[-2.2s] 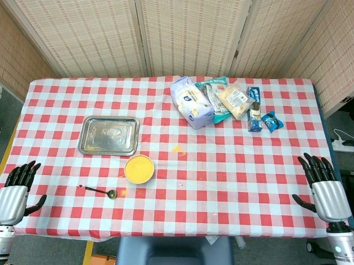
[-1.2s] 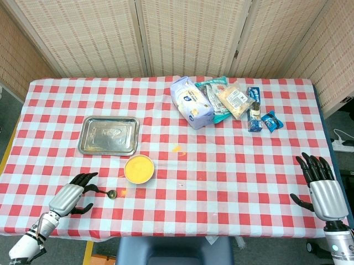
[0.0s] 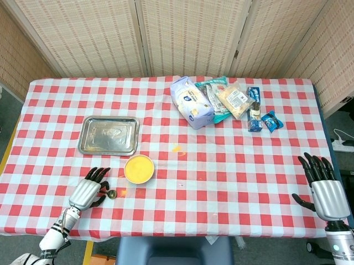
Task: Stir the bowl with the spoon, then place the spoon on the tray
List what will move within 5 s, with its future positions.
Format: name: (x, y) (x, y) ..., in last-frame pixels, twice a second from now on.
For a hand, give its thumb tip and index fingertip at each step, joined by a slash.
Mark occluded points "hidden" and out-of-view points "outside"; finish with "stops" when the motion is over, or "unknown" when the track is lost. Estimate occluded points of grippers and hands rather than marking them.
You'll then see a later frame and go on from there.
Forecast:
small dark metal spoon: (102, 192) (102, 193) (99, 193) (91, 183) (97, 170) (118, 166) (128, 168) (130, 170) (129, 171) (128, 171) (127, 170)
left robot hand: (105, 195)/(107, 189) (104, 195)/(105, 191) (103, 194)/(103, 191) (93, 184)/(93, 181) (98, 171)/(97, 168) (119, 167)/(119, 164) (130, 168)/(132, 163) (131, 170)/(135, 161) (128, 172)/(131, 160) (118, 171)/(122, 159) (106, 170)/(111, 157)

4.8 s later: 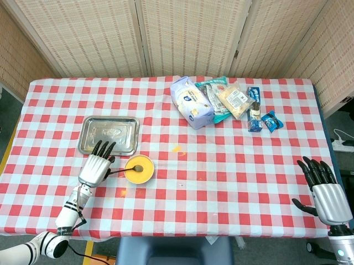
left robot hand: (110, 170)/(114, 158) (101, 171)/(106, 157) (91, 176)/(93, 165) (100, 175)/(101, 166) (114, 181)/(115, 166) (118, 181)/(119, 173) (115, 178)/(115, 172) (112, 176)/(112, 172) stops
right robot hand: (293, 199)/(298, 161) (293, 200)/(298, 161) (291, 201)/(296, 162) (290, 201)/(293, 162) (290, 201)/(293, 163) (290, 202)/(294, 163) (290, 202)/(293, 163) stops

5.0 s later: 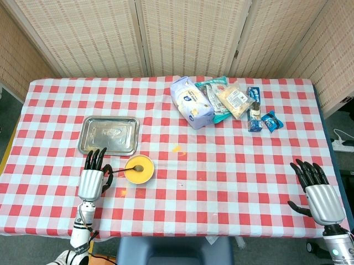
small dark metal spoon: (127, 170) (128, 171) (128, 173) (126, 176) (126, 172) (126, 168) (127, 166) (129, 165) (124, 162) (114, 166) (119, 168)
left robot hand: (112, 174)/(111, 172) (113, 174)/(112, 171) (113, 176)/(112, 173) (110, 178)/(109, 175) (110, 172)/(110, 169) (111, 167)/(111, 164) (112, 165)/(113, 161) (118, 163)/(119, 159) (112, 161)/(113, 157) (102, 165)/(103, 161) (110, 168)/(112, 164)

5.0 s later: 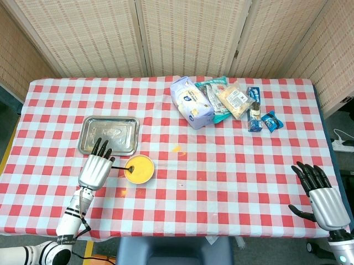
small dark metal spoon: (119, 168) (123, 166) (126, 161) (129, 165) (125, 166) (120, 166) (117, 165) (117, 167) (122, 167) (129, 165) (130, 166)
left robot hand: (110, 168)/(112, 164) (118, 166)/(120, 162) (117, 163)/(119, 159) (121, 166)/(123, 162) (116, 167)/(118, 163) (110, 166)/(112, 162) (108, 166)/(110, 162) (110, 168)/(112, 164) (118, 169)/(120, 165) (123, 168)/(125, 163) (124, 170)/(126, 165)

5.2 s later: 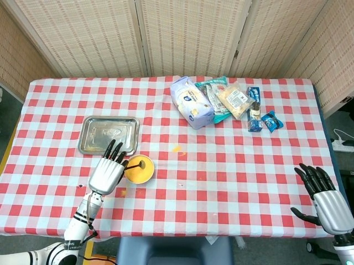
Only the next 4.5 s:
small dark metal spoon: (129, 167) (121, 168) (116, 166) (114, 166) (118, 170) (125, 172) (119, 162) (104, 147) (107, 142) (117, 146)
left robot hand: (123, 171)/(126, 166) (110, 171)/(113, 166) (107, 168)/(109, 164) (105, 167)/(107, 163) (113, 173)/(116, 169) (122, 175)/(123, 171) (114, 166)/(115, 162) (98, 150)/(98, 147) (99, 144)/(99, 138) (107, 145)/(107, 131)

